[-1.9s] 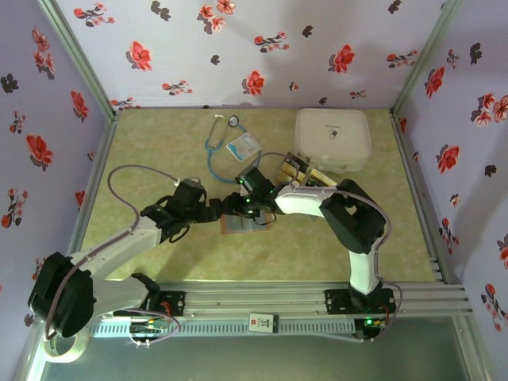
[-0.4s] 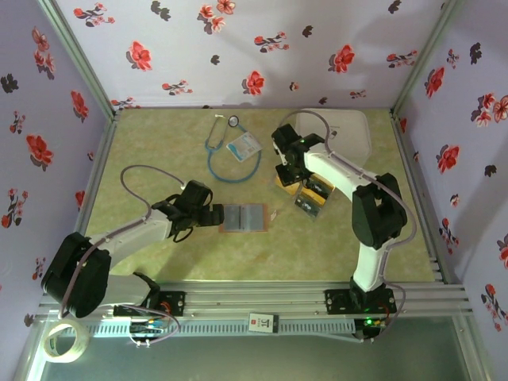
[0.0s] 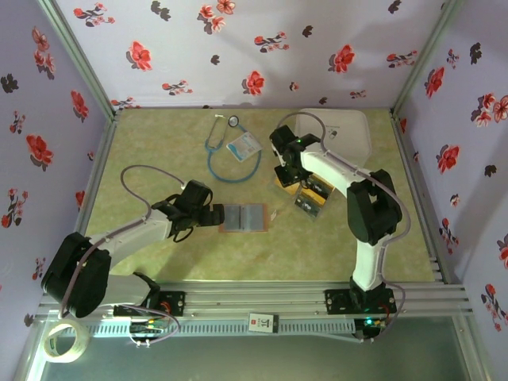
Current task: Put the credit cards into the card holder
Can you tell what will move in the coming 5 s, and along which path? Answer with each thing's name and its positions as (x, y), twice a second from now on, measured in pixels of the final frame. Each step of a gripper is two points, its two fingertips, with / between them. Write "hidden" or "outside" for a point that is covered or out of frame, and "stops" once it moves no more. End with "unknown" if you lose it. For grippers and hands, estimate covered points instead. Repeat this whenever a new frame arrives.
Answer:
gold credit card: (288, 183) (288, 183) (287, 183) (284, 182) (286, 178) (263, 197) (248, 208) (248, 209) (254, 210) (255, 209) (251, 208)
robot's left gripper: (190, 215)/(218, 212) (191, 215)/(218, 212) (191, 215)/(219, 213) (192, 215)/(219, 213) (192, 215)/(219, 213) (193, 211)/(220, 212) (198, 214)/(225, 218) (200, 215)/(227, 221) stops
robot's right gripper: (288, 182)/(296, 178) (286, 183)/(292, 181) (286, 183)/(290, 182) (284, 184)/(285, 183) (282, 179)/(282, 179) (267, 193)/(267, 193) (252, 209)/(252, 209) (254, 210)/(254, 210) (259, 212)/(259, 212) (259, 210)/(259, 210) (252, 206)/(252, 206)

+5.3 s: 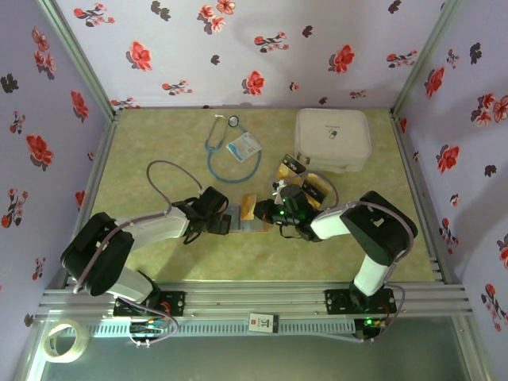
gold credit card: (248, 207) (247, 210) (246, 212) (246, 214) (246, 216) stops
robot's left gripper: (196, 218)/(223, 222) (196, 218)/(223, 222) (196, 218)/(223, 223) (196, 218)/(223, 223) (196, 218)/(223, 223) (196, 218)/(223, 222) (196, 218)/(223, 223) (196, 218)/(223, 223) (191, 214)/(219, 215) (183, 220)/(210, 217) (184, 219)/(211, 217)
robot's right gripper: (253, 209)/(253, 209) (252, 210)/(252, 210) (251, 214)/(251, 214) (251, 217)/(251, 217) (251, 219)/(251, 219) (251, 220)/(251, 220) (250, 221)/(250, 221) (247, 220)/(248, 220) (243, 216)/(251, 218) (253, 209)/(258, 209) (257, 214)/(258, 214)

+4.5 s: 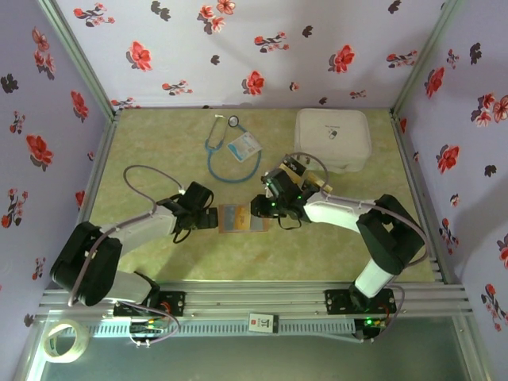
gold credit card: (242, 217) (242, 217) (239, 218) (235, 218) (232, 219) (230, 219) stops
robot's left gripper: (183, 219)/(210, 217) (184, 219)/(211, 217) (185, 217)/(213, 216) (186, 217)/(213, 216) (186, 216)/(213, 215) (183, 217)/(211, 217) (184, 217)/(211, 216) (184, 216)/(211, 216) (184, 216)/(211, 216) (178, 210)/(206, 208) (181, 216)/(209, 215)
robot's right gripper: (253, 209)/(258, 209) (257, 214)/(258, 214) (249, 213)/(250, 213) (241, 213)/(242, 213) (239, 215)/(240, 214) (242, 216)/(243, 216) (241, 218)/(242, 217) (238, 218)/(239, 217) (236, 218)/(237, 218) (238, 208)/(241, 207) (251, 211)/(262, 211)

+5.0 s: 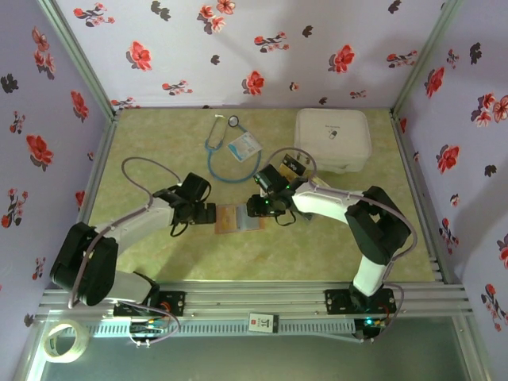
robot's left gripper: (181, 216)/(209, 214) (187, 221)/(215, 221) (187, 223)/(215, 224) (188, 223)/(216, 224) (188, 223)/(216, 224) (175, 212)/(203, 209) (171, 211)/(199, 207) (174, 214)/(202, 209) (181, 217)/(209, 214) (185, 220)/(212, 217) (186, 219)/(214, 216)
robot's right gripper: (251, 211)/(262, 211) (249, 210)/(260, 210) (249, 212)/(260, 211) (247, 211)/(258, 212) (240, 212)/(249, 213) (224, 211)/(235, 212) (217, 214)/(226, 215) (243, 190)/(254, 190) (297, 201)/(308, 197) (301, 205)/(310, 202) (301, 207)/(309, 203)

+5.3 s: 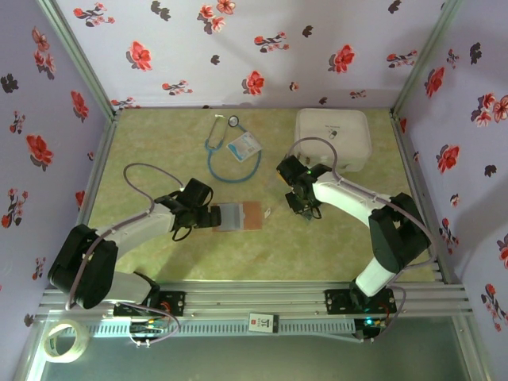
black credit card: (302, 208) (302, 208) (302, 208) (302, 208) (300, 209) (299, 209) (299, 209) (297, 210) (294, 210) (286, 206) (260, 206)
robot's right gripper: (301, 206)/(308, 203) (299, 207)/(304, 205) (298, 209)/(304, 206) (299, 205)/(307, 201) (297, 209)/(304, 206) (297, 210)/(304, 207) (301, 208)/(308, 204) (299, 211)/(304, 208) (300, 210)/(302, 210) (298, 201)/(298, 201) (262, 207)/(262, 207)

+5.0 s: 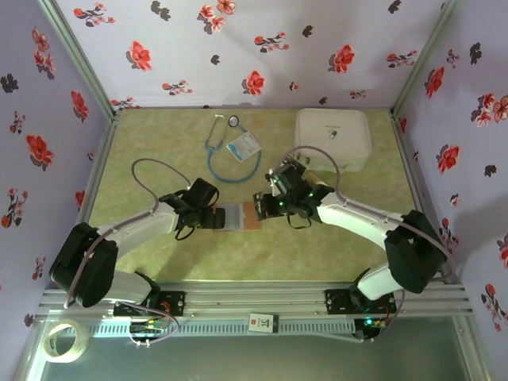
black credit card: (260, 206) (253, 209) (249, 211) (249, 210) (246, 210) (245, 208) (244, 208) (243, 207) (243, 208) (241, 210) (240, 214)
robot's right gripper: (263, 207)/(263, 207) (251, 208)/(251, 208) (253, 211)/(253, 211) (253, 211)/(253, 211) (250, 210)/(250, 210) (250, 210)/(250, 210) (249, 210)/(249, 210) (248, 208)/(248, 208) (247, 209)/(247, 209) (246, 210)/(246, 210) (245, 216)/(245, 216)

